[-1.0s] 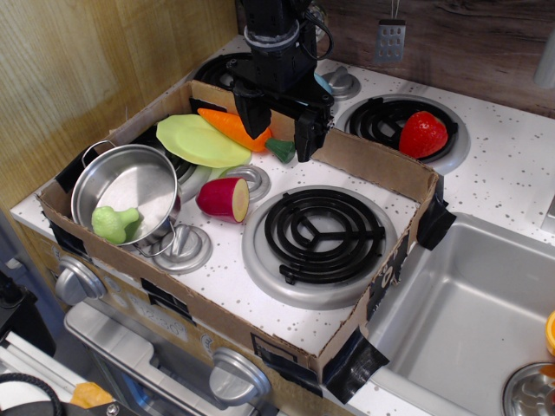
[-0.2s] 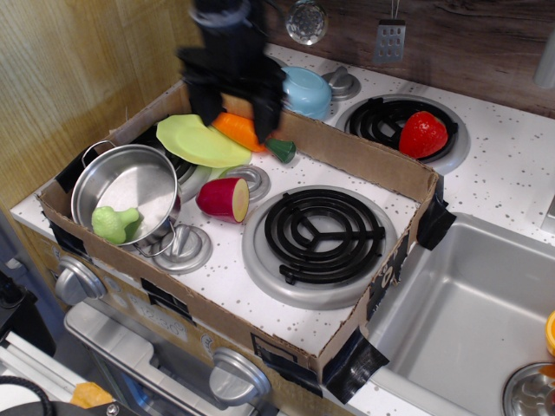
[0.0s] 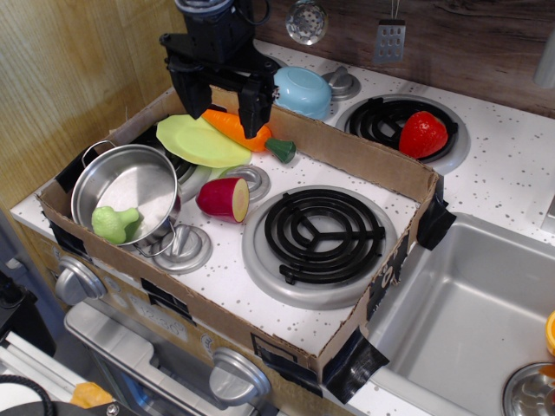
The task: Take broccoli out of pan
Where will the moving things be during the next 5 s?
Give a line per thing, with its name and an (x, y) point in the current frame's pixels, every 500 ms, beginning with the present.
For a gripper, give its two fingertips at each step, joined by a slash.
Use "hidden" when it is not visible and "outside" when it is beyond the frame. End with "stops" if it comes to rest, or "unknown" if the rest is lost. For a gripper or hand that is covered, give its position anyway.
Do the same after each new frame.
green toy broccoli: (114, 224) (114, 224) (114, 224) (114, 224) (114, 224) (114, 224) (116, 225) (130, 180) (174, 138) (219, 173) (265, 208)
black robot gripper: (196, 118)/(251, 137) (146, 130)/(203, 152) (108, 154)/(166, 177) (93, 179)/(149, 200) (77, 203)/(133, 224) (86, 218)/(140, 235) (94, 229)/(134, 240) (106, 182)/(150, 196) (145, 140)/(198, 156) (191, 180)/(243, 188) (238, 219)/(288, 221)

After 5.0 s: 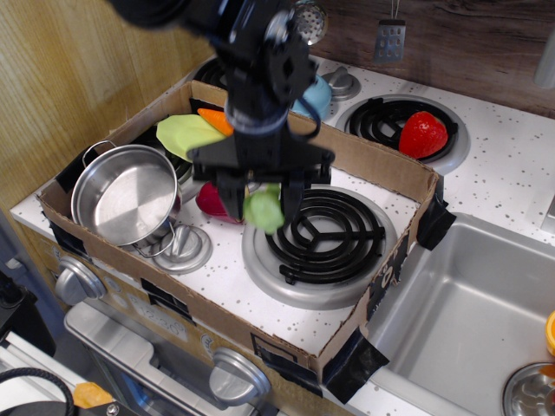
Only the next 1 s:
green toy broccoli: (265, 208) (248, 239) (232, 227)
black robot gripper: (238, 219)/(288, 221) (221, 250)/(271, 251) (206, 237)/(254, 238)

